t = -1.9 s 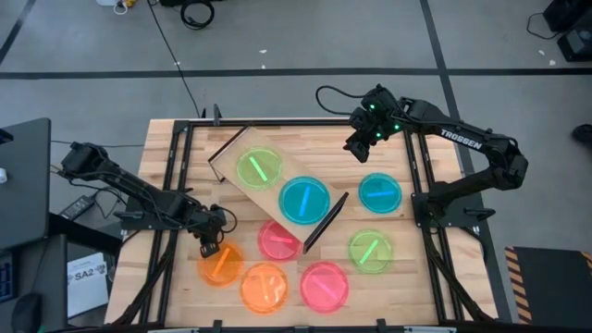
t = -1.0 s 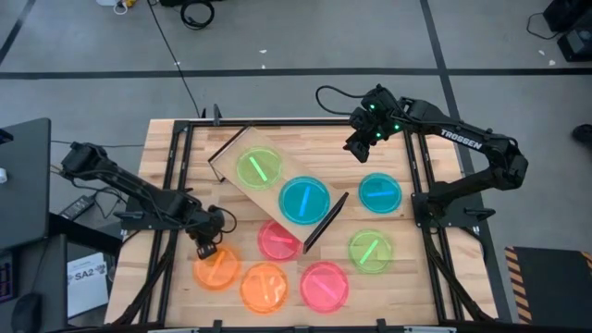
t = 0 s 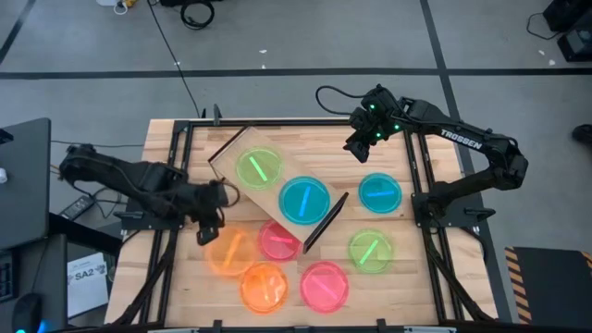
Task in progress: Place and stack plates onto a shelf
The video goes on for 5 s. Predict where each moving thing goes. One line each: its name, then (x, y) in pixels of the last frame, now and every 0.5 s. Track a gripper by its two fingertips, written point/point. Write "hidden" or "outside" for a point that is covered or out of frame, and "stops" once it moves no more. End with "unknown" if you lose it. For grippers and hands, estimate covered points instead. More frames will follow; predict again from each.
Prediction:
orange plastic plate: (231, 251) (247, 210) (253, 174) (257, 160) (261, 165) stops
robot's left gripper: (224, 225)/(224, 225) (234, 189)/(234, 189) (232, 156)/(232, 156) (238, 151)/(238, 151) (242, 154)/(242, 154) (241, 154)/(242, 154) (239, 153)/(245, 155) (238, 152)/(246, 156) (238, 152)/(246, 155) (237, 160)/(244, 164) (241, 181)/(246, 189)
robot's right gripper: (343, 149)/(346, 143) (343, 149)/(346, 143) (343, 149)/(346, 143) (343, 149)/(346, 143) (343, 149)/(346, 143) (343, 149)/(346, 143) (343, 149)/(346, 143) (343, 149)/(346, 143) (343, 149)/(346, 143) (344, 149)/(346, 143) (360, 158)/(362, 152)

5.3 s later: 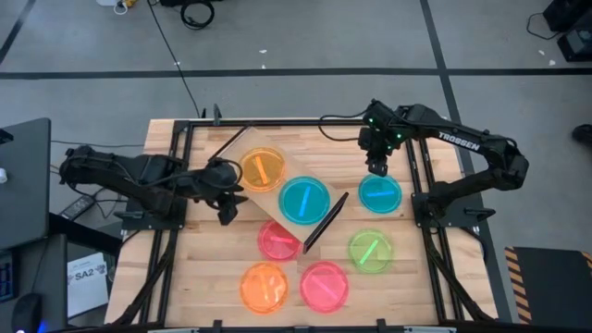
blue plastic plate: (380, 192) (380, 192) (380, 192) (380, 192) (377, 192) (374, 192) (371, 191) (369, 189) (366, 182) (360, 158) (348, 151)
robot's right gripper: (366, 164)/(367, 157) (372, 175)/(373, 169) (367, 177)/(368, 171) (367, 177)/(368, 171) (368, 180)/(369, 174) (369, 182)/(370, 176) (369, 179)/(370, 179) (369, 177)/(369, 177) (368, 165)/(368, 165) (363, 143)/(363, 143) (358, 110)/(358, 110)

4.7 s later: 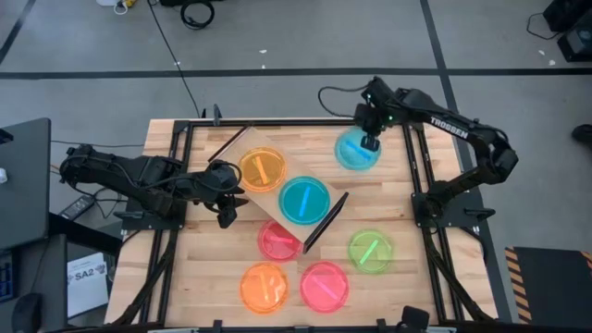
blue plastic plate: (357, 149) (341, 152) (326, 155) (317, 169) (309, 186) (306, 193) (305, 196) (305, 197) stops
robot's right gripper: (362, 130)/(362, 130) (353, 104)/(353, 104) (334, 127)/(334, 127) (324, 152)/(324, 152) (317, 167)/(317, 167) (313, 173)/(313, 172) (314, 175)/(314, 175) stops

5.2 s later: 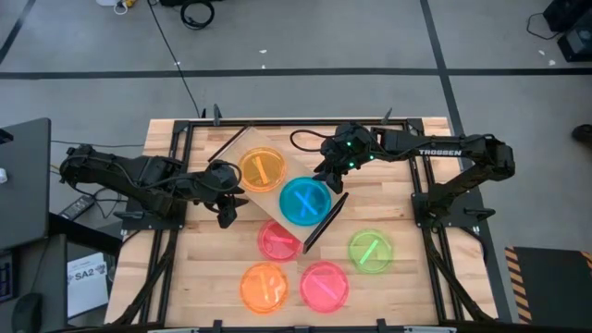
robot's left gripper: (244, 192)/(248, 201) (244, 205)/(248, 214) (249, 232)/(254, 241) (251, 239)/(257, 247) (246, 236)/(253, 242) (250, 240)/(255, 244) (255, 239)/(261, 242) (260, 240)/(266, 243) stops
robot's right gripper: (313, 179)/(314, 173) (329, 184)/(330, 177) (354, 208)/(354, 200) (362, 229)/(362, 220) (361, 234)/(361, 226) stops

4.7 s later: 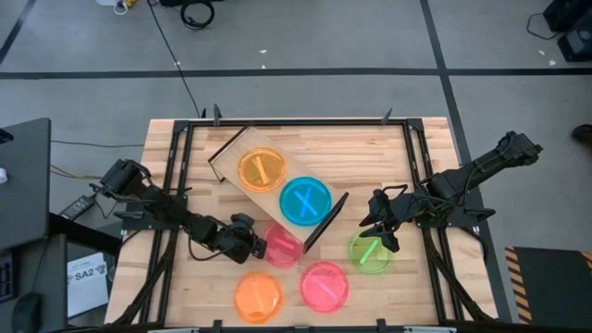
pink plastic plate: (282, 244) (282, 246) (278, 244) (270, 247) (263, 250) (264, 227) (264, 204) (264, 181) (263, 169) stops
robot's left gripper: (263, 241)/(263, 241) (262, 241)/(263, 241) (256, 238)/(256, 238) (245, 246)/(245, 246) (240, 245)/(240, 245) (244, 223)/(244, 223) (248, 195)/(249, 195) (246, 182)/(246, 182) (242, 178)/(242, 178) stops

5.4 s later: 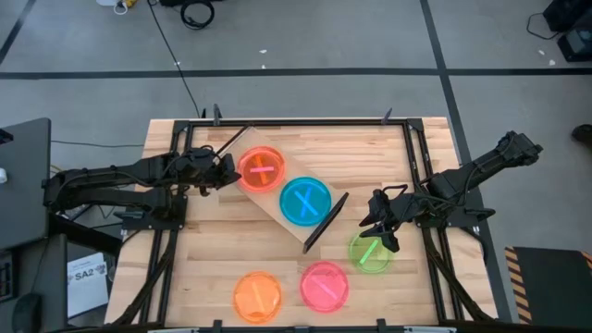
robot's left gripper: (239, 178)/(241, 176) (242, 175)/(244, 172) (239, 173)/(241, 172) (240, 194)/(241, 195) (243, 211)/(245, 213) (250, 221)/(251, 223) stops
robot's right gripper: (361, 235)/(360, 226) (361, 235)/(360, 226) (362, 235)/(361, 227) (366, 235)/(365, 227) (373, 230)/(373, 222) (374, 231)/(375, 224) (371, 232)/(371, 225) (371, 235)/(372, 229) (372, 235)/(372, 229) stops

